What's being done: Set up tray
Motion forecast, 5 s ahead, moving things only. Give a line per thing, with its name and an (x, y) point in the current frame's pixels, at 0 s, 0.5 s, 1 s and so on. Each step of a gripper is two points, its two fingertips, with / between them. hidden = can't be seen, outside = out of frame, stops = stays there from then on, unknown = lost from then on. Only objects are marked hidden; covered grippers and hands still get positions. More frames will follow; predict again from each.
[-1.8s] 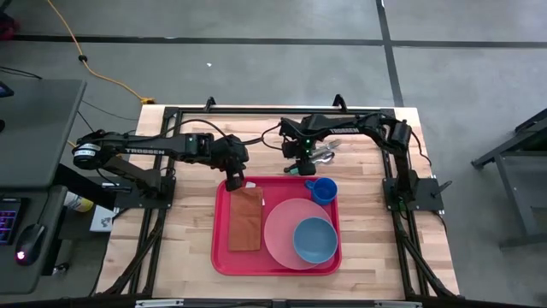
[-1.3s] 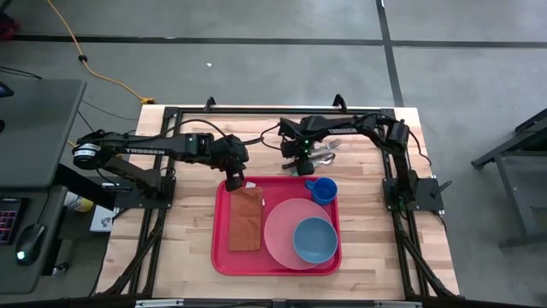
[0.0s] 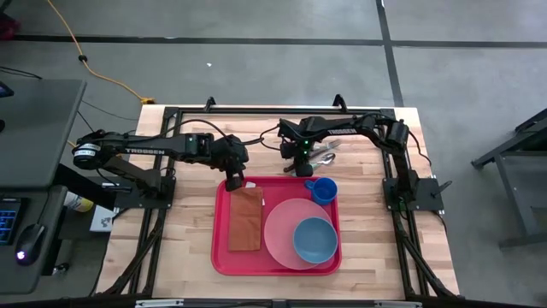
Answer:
dark-handled knife: (307, 160) (307, 162) (307, 163) (307, 163) (306, 163) (300, 155) (297, 154) (290, 173) (271, 176) (264, 177) (260, 178)
robot's left gripper: (245, 167)/(245, 169) (245, 167)/(245, 169) (245, 167)/(245, 169) (245, 167)/(245, 169) (245, 167)/(245, 169) (245, 167)/(245, 169) (244, 167)/(245, 169) (234, 151)/(235, 153) (227, 148)/(227, 150) (221, 149)/(222, 151) (222, 155)/(223, 157)
robot's right gripper: (295, 170)/(294, 164) (295, 169)/(294, 166) (295, 168)/(295, 167) (294, 167)/(294, 166) (293, 167)/(293, 166) (288, 160)/(288, 158) (285, 159)/(285, 158) (280, 180)/(279, 179) (259, 179)/(258, 178) (253, 204)/(252, 203) (247, 183)/(247, 182)

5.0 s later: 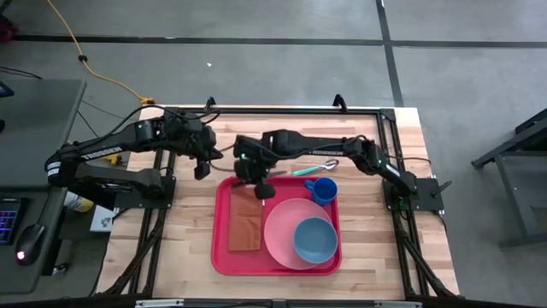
dark-handled knife: (260, 178) (260, 173) (261, 168) (262, 166) (263, 166) (262, 162) (260, 158) stops
robot's left gripper: (222, 155)/(223, 157) (221, 155)/(221, 157) (223, 160)/(224, 162) (225, 159)/(226, 161) (230, 156)/(230, 167) (233, 153)/(234, 169) (242, 151)/(243, 167) (242, 155)/(242, 168) (240, 157)/(240, 167) (240, 157)/(240, 163) (240, 157)/(240, 162)
robot's right gripper: (247, 183)/(247, 182) (247, 177)/(246, 175) (249, 171)/(248, 169) (250, 170)/(249, 168) (251, 169)/(250, 168) (250, 166)/(250, 164) (249, 159)/(248, 158) stops

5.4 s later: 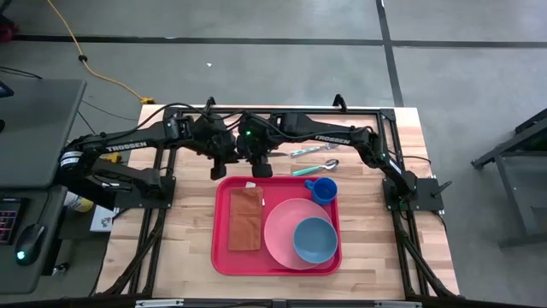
dark-handled knife: (259, 157) (239, 155) (223, 137) (234, 159) (250, 186) (252, 195) (254, 204) (252, 212) (254, 215) (260, 215) (259, 217)
robot's left gripper: (239, 158)/(239, 163) (226, 157)/(227, 162) (214, 147)/(218, 150) (222, 177)/(226, 180) (245, 203)/(249, 205) (244, 208)/(249, 210) (247, 221)/(252, 224) (245, 225)/(250, 228) (245, 232)/(249, 235) (244, 228)/(257, 237) (246, 221)/(259, 230)
robot's right gripper: (247, 159)/(246, 151) (252, 141)/(253, 127) (278, 124)/(282, 111) (291, 112)/(297, 99) (320, 102)/(325, 86) (343, 106)/(347, 89) (357, 105)/(362, 88) (357, 108)/(361, 92) stops

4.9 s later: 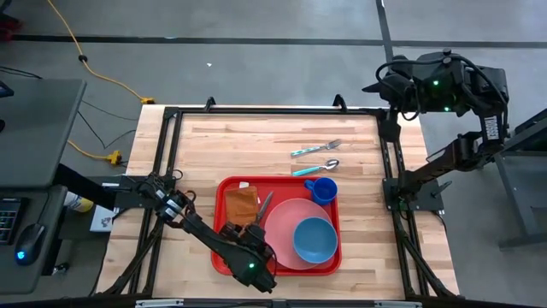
robot's left gripper: (243, 224)/(257, 233) (259, 181)/(272, 191) (253, 132)/(259, 148) (238, 104)/(241, 119) (229, 126)/(232, 140) (234, 141)/(235, 155) (242, 148)/(240, 163) (242, 150)/(240, 164) (242, 157)/(240, 171) stops
robot's right gripper: (358, 110)/(361, 94) (350, 124)/(351, 109) (329, 151)/(329, 137) (311, 143)/(314, 132) (324, 137)/(327, 128) (324, 148)/(325, 138) (309, 146)/(308, 137) (305, 157)/(302, 147) (308, 155)/(306, 146) (315, 155)/(314, 146) (319, 161)/(318, 153)

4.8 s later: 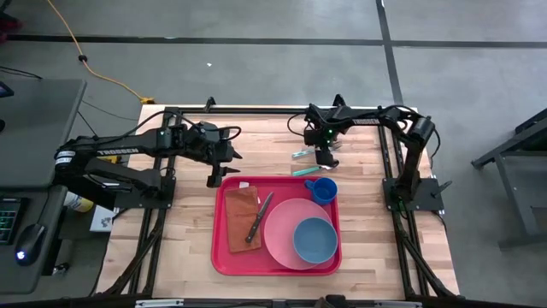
teal patterned fork: (317, 150) (317, 151) (316, 152) (308, 147) (294, 146) (283, 155) (279, 158) (278, 158) (277, 158) (266, 152) (248, 141)
robot's left gripper: (242, 157)/(240, 171) (242, 157)/(240, 171) (242, 157)/(240, 170) (242, 157)/(240, 170) (241, 154)/(240, 168) (248, 153)/(247, 167) (257, 159)/(256, 172) (260, 156)/(259, 169) (259, 158)/(259, 161) (258, 157)/(258, 160) (253, 148)/(253, 151)
robot's right gripper: (319, 159)/(318, 150) (319, 162)/(318, 157) (318, 160)/(318, 159) (305, 149)/(305, 149) (293, 144)/(293, 144) (279, 159)/(279, 159) (277, 159)/(277, 159) (276, 160)/(276, 160) (275, 160)/(275, 160) (275, 159)/(275, 159) (273, 148)/(273, 148)

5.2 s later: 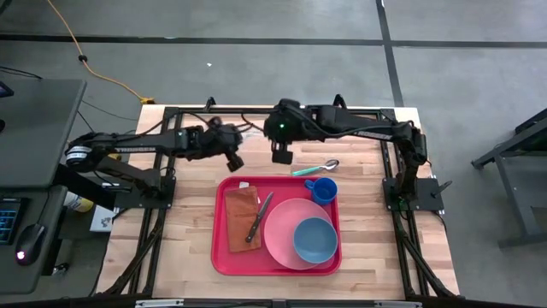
teal patterned fork: (242, 138) (226, 128) (225, 145) (229, 162) (238, 182) (235, 200) (235, 210) (243, 215) (246, 217) stops
robot's left gripper: (241, 140)/(242, 142) (211, 137)/(214, 139) (209, 153)/(212, 154) (222, 179)/(225, 180) (227, 199)/(230, 201) (219, 219)/(222, 221) (222, 225)/(225, 227) (230, 234)/(232, 236) (239, 234)/(246, 239) (242, 225)/(251, 232) (254, 225)/(254, 226)
robot's right gripper: (272, 133)/(272, 132) (298, 105)/(298, 105) (298, 125)/(298, 125) (306, 110)/(306, 110) (314, 104)/(314, 104) (315, 106)/(315, 106) stops

